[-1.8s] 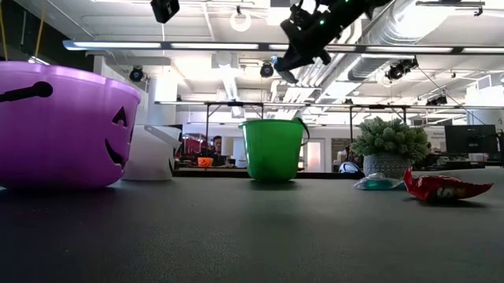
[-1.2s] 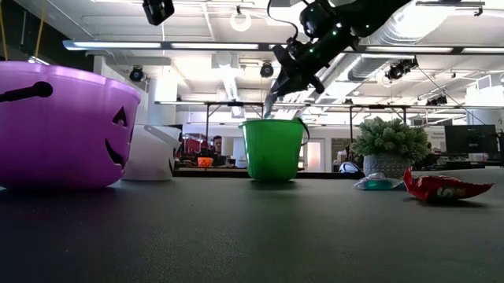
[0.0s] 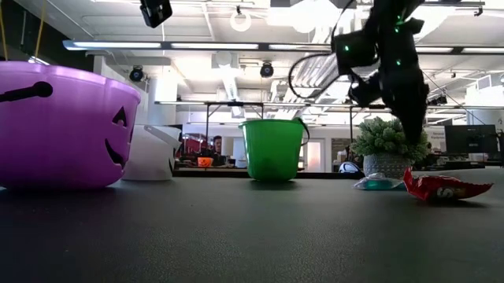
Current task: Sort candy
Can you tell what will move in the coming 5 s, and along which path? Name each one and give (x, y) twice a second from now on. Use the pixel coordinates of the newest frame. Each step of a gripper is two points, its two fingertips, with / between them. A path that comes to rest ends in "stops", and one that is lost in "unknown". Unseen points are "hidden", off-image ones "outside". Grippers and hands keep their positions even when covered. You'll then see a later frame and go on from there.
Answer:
teal candy in clear wrapper: hidden hidden hidden (379, 167) (302, 75) (252, 13) (246, 3) (245, 2) (245, 1) (244, 1) hidden
small silvery wrapped candy: (376, 179) (376, 179) (376, 179) (361, 180) stops
left gripper: outside outside outside outside outside (228, 0)/(223, 0) (241, 0)/(237, 0) (242, 0)/(239, 0) (242, 0)/(241, 0) (240, 0)/(240, 0) outside
right gripper: (413, 145)/(416, 144) (414, 180)/(419, 178) (415, 181)/(419, 180) (377, 160)/(381, 160) (302, 74)/(305, 76) (254, 14)/(255, 18) (248, 3)/(249, 6) (247, 0)/(247, 2) (247, 0)/(247, 0) (248, 0)/(248, 0) (261, 9)/(265, 23)

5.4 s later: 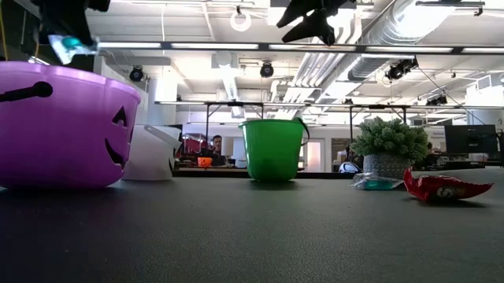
teal candy in clear wrapper: (378, 184) (378, 184) (378, 184) (378, 184) (375, 184) (369, 183) (367, 183) (303, 98) (265, 46) hidden hidden
left gripper: (87, 44)/(82, 41) (66, 50)/(83, 42) (130, 39)/(135, 24) (176, 28)/(176, 9) (191, 16)/(190, 6) (197, 11)/(194, 7) (196, 9)/(194, 6) (204, 4)/(201, 2) (209, 0)/(205, 0) outside outside
right gripper: (277, 26)/(283, 41) (289, 27)/(296, 44) (352, 98)/(359, 103) (385, 156)/(394, 156) (381, 176)/(390, 181) (375, 180)/(381, 184) (373, 181)/(377, 182) (310, 99)/(313, 101) (272, 50)/(275, 52) outside outside

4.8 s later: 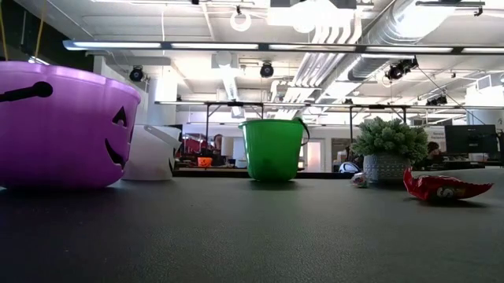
small silvery wrapped candy: (360, 180) (360, 180) (360, 180) (360, 180) (360, 180) (360, 180) (360, 180) (364, 180) (371, 180) (372, 179) (378, 179)
left gripper: outside outside outside outside outside (62, 60)/(77, 52) (147, 23)/(143, 11) (180, 3)/(177, 0) stops
right gripper: outside outside outside (257, 15)/(263, 22) (281, 39)/(288, 47) (306, 62)/(313, 72) (344, 121)/(355, 128) (354, 172)/(369, 176) (362, 180)/(374, 183) (360, 173)/(376, 175) (360, 173)/(377, 175)

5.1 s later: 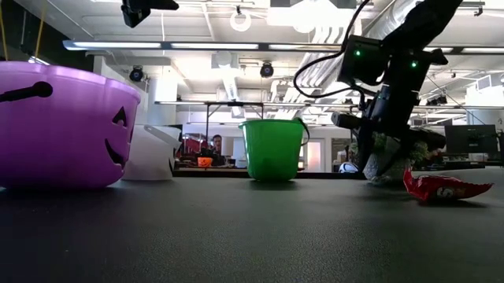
small silvery wrapped candy: (379, 179) (379, 179) (379, 179) (380, 180) (362, 160) (304, 82) (261, 9) hidden hidden hidden hidden
left gripper: (180, 8)/(177, 5) (179, 10)/(176, 7) (179, 10)/(176, 7) (179, 9)/(176, 6) (177, 12)/(175, 9) (187, 10)/(184, 8) (206, 0)/(202, 0) outside outside outside outside
right gripper: (360, 173)/(377, 175) (374, 166)/(392, 167) (369, 174)/(387, 174) (369, 186)/(388, 186) (354, 165)/(365, 164) (300, 83)/(305, 84) (255, 8)/(257, 13) outside outside outside outside

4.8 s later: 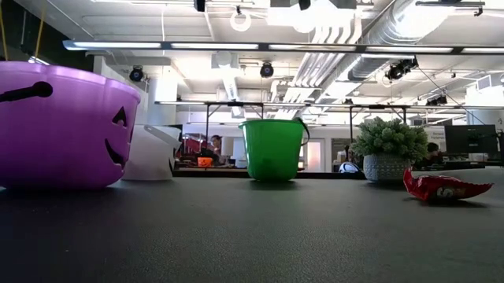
small silvery wrapped candy: hidden hidden (198, 12) (87, 57) hidden hidden hidden hidden hidden hidden hidden
red Skittles packet: (443, 188) (443, 188) (443, 188) (443, 188) (443, 188) (446, 188) (458, 187) (450, 181) (413, 156) (345, 99) (284, 46)
left gripper: outside outside (194, 7)/(197, 6) (83, 43)/(100, 37) (130, 24)/(130, 9) outside outside (185, 1)/(183, 0) (188, 4)/(187, 1) outside (206, 0)/(202, 0)
right gripper: outside outside (258, 3)/(264, 17) (267, 18)/(278, 37) (336, 59)/(355, 78) (398, 145)/(433, 156) (426, 180)/(463, 185) (434, 174)/(450, 178) (409, 147)/(418, 149) (345, 92)/(349, 95) (284, 42)/(287, 46)

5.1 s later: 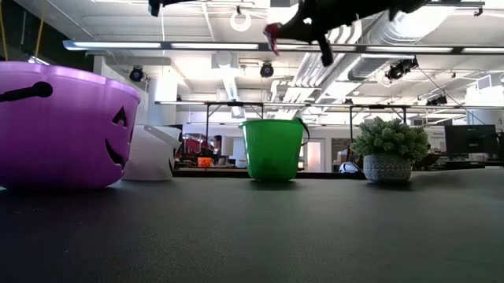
red Skittles packet: (272, 36) (236, 4) (229, 1) (226, 0) (225, 0) (222, 3) (181, 43) hidden hidden hidden hidden
left gripper: (206, 0)/(202, 0) (223, 0)/(219, 0) (227, 0)/(223, 0) (231, 0)/(229, 0) (233, 0)/(232, 0) (228, 0)/(227, 0) (184, 41)/(186, 39) (156, 83)/(162, 80) (176, 60)/(179, 57) (205, 13)/(202, 11) (208, 0)/(206, 0)
right gripper: (272, 32)/(275, 36) (239, 0)/(240, 0) (235, 0)/(236, 0) (235, 0)/(235, 0) (235, 0)/(235, 0) (234, 2)/(239, 10) (234, 13)/(245, 29) (252, 43)/(265, 58) (354, 87)/(365, 95) (476, 124)/(484, 124) outside

